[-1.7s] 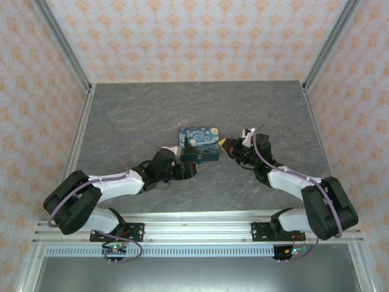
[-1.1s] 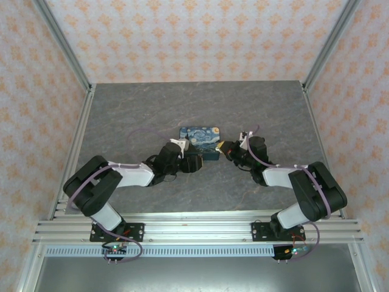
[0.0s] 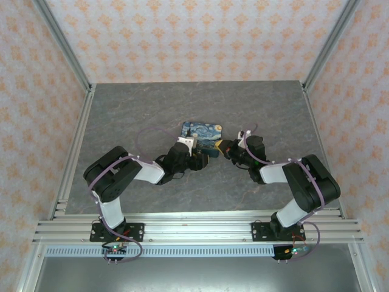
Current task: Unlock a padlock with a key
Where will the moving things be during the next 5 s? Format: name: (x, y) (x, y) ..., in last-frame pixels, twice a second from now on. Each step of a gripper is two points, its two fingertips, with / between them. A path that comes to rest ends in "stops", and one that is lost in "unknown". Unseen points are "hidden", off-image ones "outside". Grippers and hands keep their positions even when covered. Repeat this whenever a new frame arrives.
Starry Night tin box: (201, 139) (202, 138) (203, 137) (204, 136) (204, 136) (206, 135) (207, 134) stops
small silver key: (215, 145) (215, 144) (215, 144) (215, 144) (215, 144) (215, 144) (217, 138) (222, 122) (223, 124) stops
robot's left gripper: (199, 156)/(210, 158) (204, 154)/(213, 157) (202, 153)/(212, 156) (201, 154)/(212, 158) (207, 153)/(217, 156) (208, 150)/(218, 151) (208, 151)/(218, 152) (209, 150)/(218, 151) stops
robot's right gripper: (214, 145)/(214, 145) (214, 146)/(214, 146) (214, 146)/(214, 146) (213, 145)/(213, 145) (213, 145)/(213, 145) (213, 145)/(213, 145) (213, 146)/(213, 146) (222, 124)/(222, 124) stops

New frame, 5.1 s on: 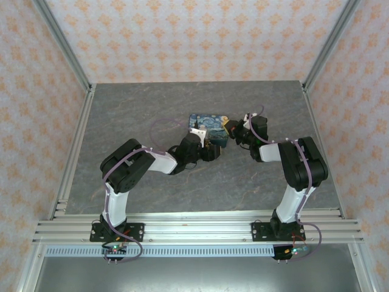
small silver key: (223, 125) (223, 125) (223, 125) (223, 125) (223, 125) (223, 125) (223, 125) (223, 125) (223, 130) (223, 137) (223, 145)
robot's right gripper: (220, 125)/(220, 125) (221, 125)/(221, 125) (221, 125)/(221, 125) (221, 125)/(221, 125) (220, 125)/(221, 125) (220, 125)/(220, 125) (221, 125)/(221, 125) (220, 125)/(221, 125) (220, 125)/(220, 125) (220, 125)/(220, 125) (226, 145)/(226, 145)

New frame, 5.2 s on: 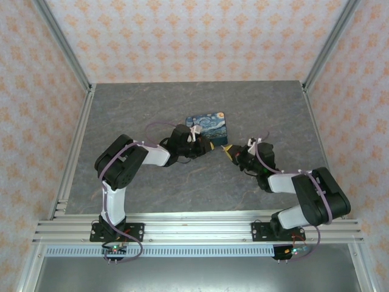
small blue padlock: (210, 147) (211, 146) (212, 143) (213, 141) (213, 141) (213, 141) (213, 140) (213, 140) (212, 139) stops
small silver key: (223, 148) (221, 153) (221, 152) (220, 148) (217, 146) (217, 146) (217, 145) (216, 144) (216, 143) stops
robot's left gripper: (215, 149)/(216, 149) (215, 148)/(216, 147) (216, 145)/(217, 144) (217, 142)/(217, 141) (217, 142)/(217, 141) (217, 142)/(217, 141) (216, 142)/(217, 141) (216, 142)/(217, 141) (216, 141)/(217, 140) (216, 140)/(217, 139) (215, 138)/(216, 137)
robot's right gripper: (223, 150)/(223, 150) (221, 157)/(221, 157) (221, 155)/(221, 155) (219, 151)/(219, 151) (216, 149)/(216, 149) (216, 149)/(216, 149) (216, 148)/(216, 148) (216, 148)/(216, 148) (215, 147)/(215, 147) (216, 146)/(216, 146) (215, 144)/(215, 144)

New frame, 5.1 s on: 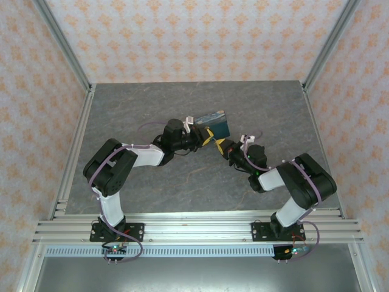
Starry Night tin box: (210, 127) (209, 125) (209, 125) (209, 123) (207, 122) (207, 123) (206, 122) (207, 121) (204, 118) stops
small blue padlock: (211, 136) (210, 134) (210, 134) (209, 132) (209, 132) (208, 132) (208, 131) (208, 130) (206, 127) stops
small silver key: (215, 140) (213, 139) (214, 139) (213, 137) (212, 136) (212, 137) (211, 135) (212, 133) (210, 130) stops
robot's left gripper: (215, 138)/(215, 137) (214, 136)/(215, 135) (214, 136)/(215, 135) (213, 134)/(214, 133) (213, 133)/(213, 132) (212, 134)/(213, 133) (212, 133)/(212, 132) (212, 132)/(212, 131) (211, 129)/(211, 128) stops
robot's right gripper: (214, 143)/(214, 143) (212, 143)/(212, 143) (214, 142)/(214, 142) (213, 139)/(213, 139) (212, 138)/(212, 138) (211, 139)/(211, 139) (211, 138)/(211, 138) (211, 134)/(211, 134) (209, 132)/(209, 132) (207, 131)/(207, 131) (205, 130)/(205, 130)

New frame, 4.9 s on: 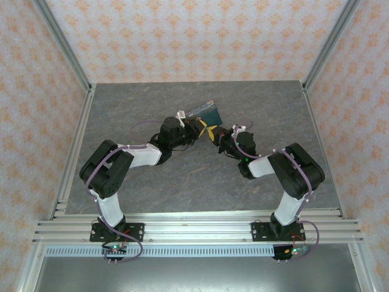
Starry Night tin box: (203, 117) (205, 121) (208, 128) (208, 132) (209, 133) (211, 133) (211, 133) (212, 133) (212, 133) (211, 135) (212, 137)
small blue padlock: (205, 126) (206, 132) (211, 142) (210, 148) (210, 148) (211, 148) (211, 148) hidden hidden (209, 151) (208, 151)
small silver key: (207, 129) (208, 134) (214, 147) (213, 152) (213, 153) (213, 153) hidden hidden hidden (211, 156) (210, 157)
robot's left gripper: (209, 128)/(210, 127) (210, 131)/(210, 131) (215, 144)/(215, 143) (212, 149)/(213, 149) (212, 149)/(213, 148) (214, 149)/(214, 148) (214, 149)/(215, 148) (214, 149)/(215, 148) (214, 148)/(215, 148) (212, 152)/(213, 151) (210, 156)/(211, 155)
robot's right gripper: (205, 130)/(205, 130) (204, 132)/(205, 134) (210, 139)/(213, 148) (217, 148)/(225, 149) (213, 159)/(222, 155) (212, 160)/(220, 154) (209, 157)/(216, 151) (209, 154)/(214, 150) (209, 153)/(210, 152) (209, 153)/(219, 148) (205, 157)/(214, 157)

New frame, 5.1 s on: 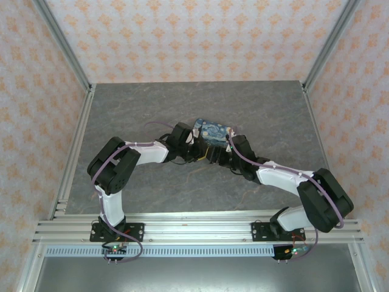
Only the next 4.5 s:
Starry Night tin box: (212, 137) (210, 137) (206, 132) (206, 131) (207, 131) (207, 131) stops
small blue padlock: (208, 151) (208, 153) (210, 147) (210, 146) (210, 146) (210, 147) (210, 147) (210, 146) (212, 146) (215, 145)
robot's left gripper: (209, 157)/(212, 155) (204, 161)/(212, 156) (197, 163)/(208, 157) (190, 145)/(202, 140) (179, 134)/(193, 129) stops
robot's right gripper: (204, 156)/(213, 156) (206, 149)/(215, 151) (212, 136)/(220, 139) (213, 148)/(221, 150) (213, 152)/(220, 154) (209, 152)/(214, 152) (206, 152)/(211, 153) (206, 154)/(208, 154) (209, 153)/(209, 153) (211, 152)/(211, 152)

